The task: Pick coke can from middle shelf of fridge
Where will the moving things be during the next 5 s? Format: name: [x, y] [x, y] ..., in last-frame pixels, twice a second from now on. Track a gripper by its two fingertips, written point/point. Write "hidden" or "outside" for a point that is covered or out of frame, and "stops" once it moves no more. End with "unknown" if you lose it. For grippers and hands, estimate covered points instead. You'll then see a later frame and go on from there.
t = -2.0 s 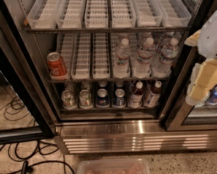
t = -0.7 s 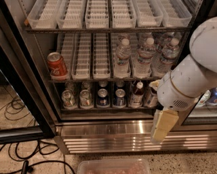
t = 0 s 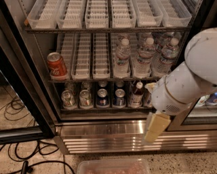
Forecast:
robot gripper: [146, 142]/[145, 86] [125, 138]/[133, 85] [111, 130]/[124, 80] [106, 128]/[121, 77] [93, 118]/[110, 69] [77, 106]/[95, 58] [65, 100]/[86, 52] [65, 99]/[86, 53] [63, 97]/[86, 55] [61, 92]/[83, 54] [57, 88]/[77, 54]

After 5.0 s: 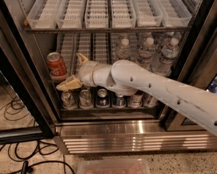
robot gripper: [57, 88]/[77, 54] [52, 86]/[72, 54] [49, 83]/[66, 54] [47, 82]/[65, 54] [47, 81]/[65, 54] [48, 77]/[62, 55] [48, 72]/[59, 57] [48, 71]/[59, 58] [48, 71]/[59, 58] [48, 71]/[58, 57] [46, 68]/[56, 55]

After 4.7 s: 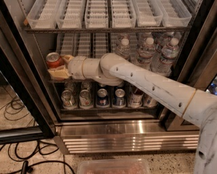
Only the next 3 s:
red coke can: [57, 66] [54, 63] [55, 61] [59, 60] [68, 62] [83, 65] [97, 69]
robot gripper: [48, 70]/[58, 57] [45, 67]/[56, 53] [46, 65]/[57, 51] [50, 65]/[62, 50] [58, 68]/[70, 51] [74, 71]/[85, 54] [88, 75]/[99, 57]

